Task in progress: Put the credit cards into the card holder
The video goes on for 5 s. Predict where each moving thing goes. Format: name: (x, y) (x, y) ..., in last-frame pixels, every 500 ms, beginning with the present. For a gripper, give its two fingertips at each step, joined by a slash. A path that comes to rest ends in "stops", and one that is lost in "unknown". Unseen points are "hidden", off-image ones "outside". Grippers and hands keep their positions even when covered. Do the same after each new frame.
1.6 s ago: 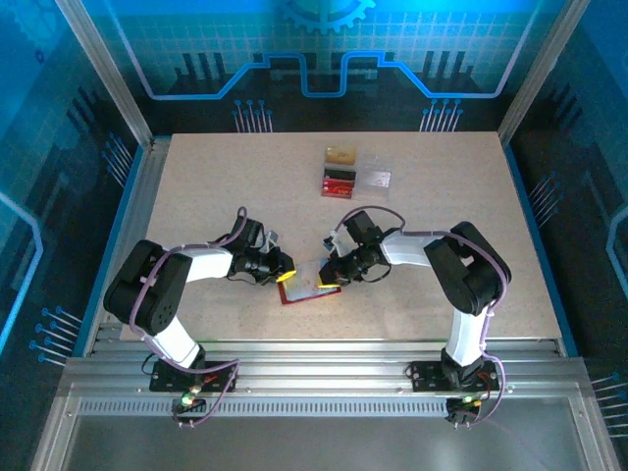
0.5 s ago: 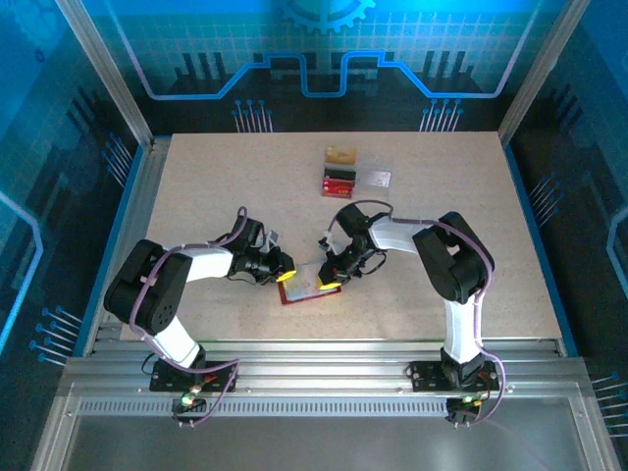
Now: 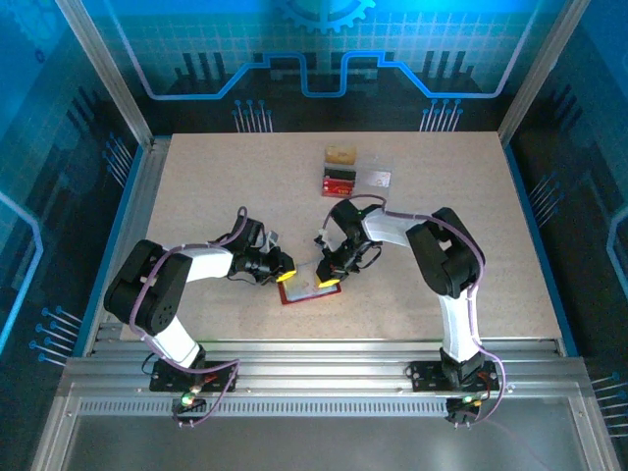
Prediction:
red card holder: (308, 281) (307, 282) (307, 283) (306, 284) (311, 280) (316, 276) (321, 276) (322, 276) (322, 276) (323, 276) (329, 277)
robot's left gripper: (292, 273)/(295, 271) (291, 274)/(295, 271) (285, 271)/(290, 268) (276, 283)/(276, 282) (284, 284)/(284, 284) (286, 283)/(287, 282) (290, 280)/(291, 280) (292, 279)/(293, 279) (292, 279)/(293, 279) (292, 280)/(294, 279) (301, 279)/(303, 278)
robot's right gripper: (319, 285)/(319, 285) (313, 286)/(313, 286) (310, 288)/(310, 288) (311, 288)/(311, 288) (309, 283)/(309, 283) (303, 281)/(313, 281) (314, 271)/(329, 267) (331, 261)/(341, 257) (328, 265)/(337, 260) (330, 264)/(330, 264) (331, 265)/(331, 265)

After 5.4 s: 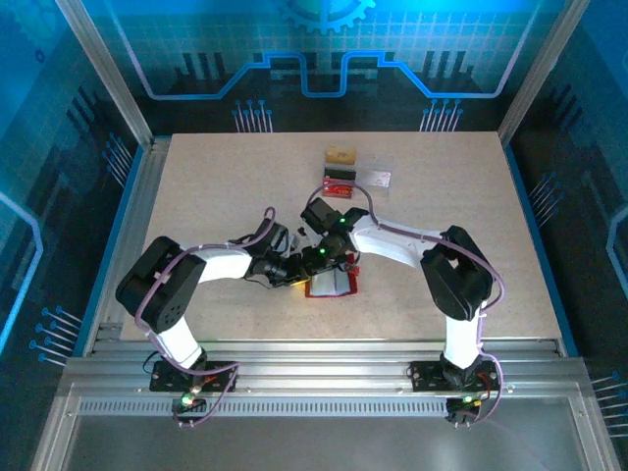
robot's right gripper: (310, 271)/(315, 269) (307, 273)/(322, 270) (318, 266)/(337, 262) (332, 269)/(350, 266) (338, 276)/(356, 273) (341, 278)/(353, 276) (336, 273)/(340, 272) (319, 277)/(330, 274) (350, 289)/(368, 288) (349, 285)/(368, 286) (345, 284)/(363, 285)

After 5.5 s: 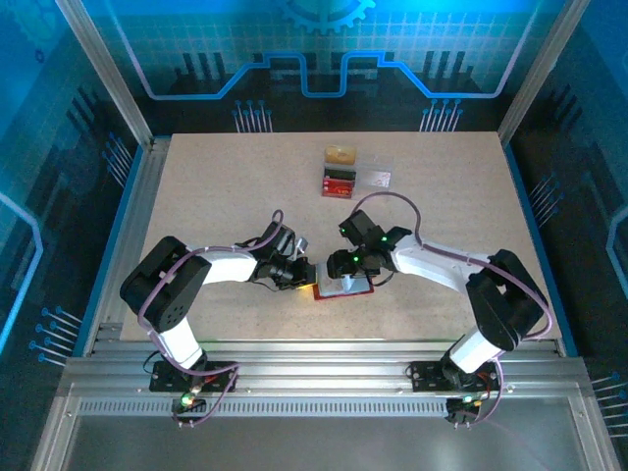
robot's right gripper: (334, 271)/(353, 270) (343, 277)/(365, 274) (343, 281)/(366, 276) (344, 285)/(368, 281) (343, 286)/(366, 284) (340, 285)/(362, 283) (337, 281)/(360, 279) (339, 279)/(362, 277) (324, 276)/(346, 275) (314, 276)/(336, 277) (308, 274)/(329, 276)

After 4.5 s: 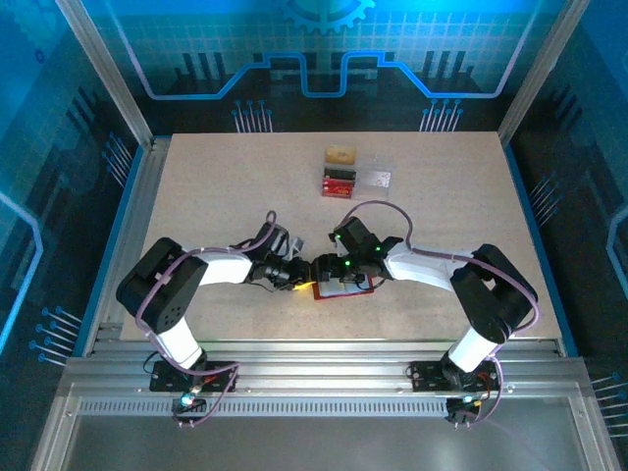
white patterned credit card: (374, 178) (374, 178) (374, 178) (374, 178) (374, 178) (374, 178) (374, 178) (369, 182) (360, 190) (351, 197) (332, 210)
clear acrylic card stand with cards: (356, 175) (356, 175) (356, 175) (356, 175) (356, 175) (356, 175) (356, 175) (352, 178) (345, 183) (338, 187) (330, 193)
robot's left gripper: (310, 283)/(316, 281) (303, 283)/(308, 279) (296, 275)/(298, 272) (310, 255)/(310, 255) (317, 271)/(317, 271) stops
robot's right gripper: (314, 276)/(335, 277) (308, 274)/(329, 276) (309, 276)/(324, 278) (312, 278)/(320, 278) (314, 278)/(321, 279) (331, 231)/(354, 233) (384, 166)/(409, 179) (382, 137)/(396, 153) (369, 138)/(380, 151) (347, 171)/(360, 181) (326, 184)/(353, 181)

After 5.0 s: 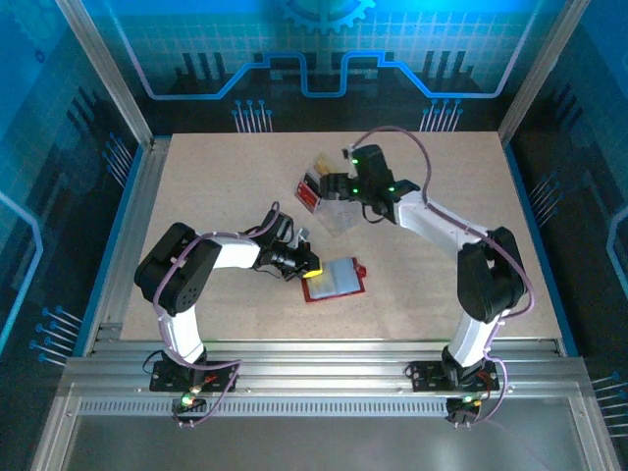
white patterned credit card: (332, 210) (332, 210) hidden hidden hidden hidden hidden (323, 207) (338, 227) (339, 242) (338, 256)
robot's right gripper: (326, 184)/(354, 182) (329, 207)/(350, 197) (335, 212)/(353, 201) (340, 209)/(355, 199) (343, 207)/(354, 199) (345, 202)/(350, 198) (342, 201)/(342, 201) (335, 199)/(335, 199) (350, 221)/(350, 221) (346, 254)/(346, 254) (345, 260)/(345, 260)

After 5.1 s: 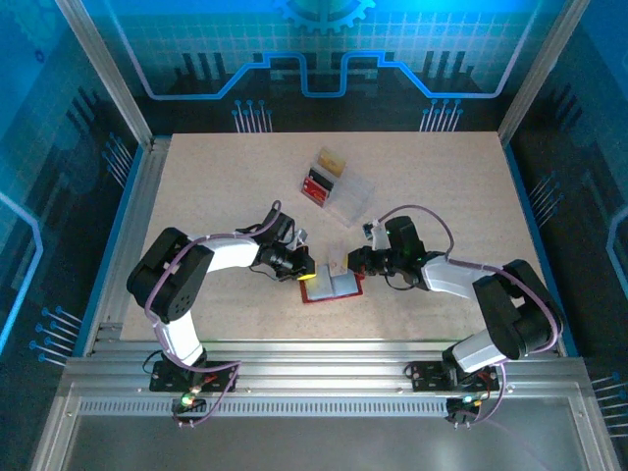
white patterned credit card: (338, 259) (337, 261) (336, 263) (336, 264) (334, 266) (334, 272) (336, 280) (336, 283) (337, 285) (334, 284) (333, 283)
robot's right gripper: (345, 262)/(345, 262) (345, 265)/(345, 265) (343, 265)/(343, 265) (343, 265)/(343, 265) (342, 268)/(342, 268) (341, 274)/(341, 274) (343, 285)/(343, 285) (345, 291)/(345, 291) (346, 293)/(346, 293) (343, 290)/(344, 290) (337, 287)/(343, 289)

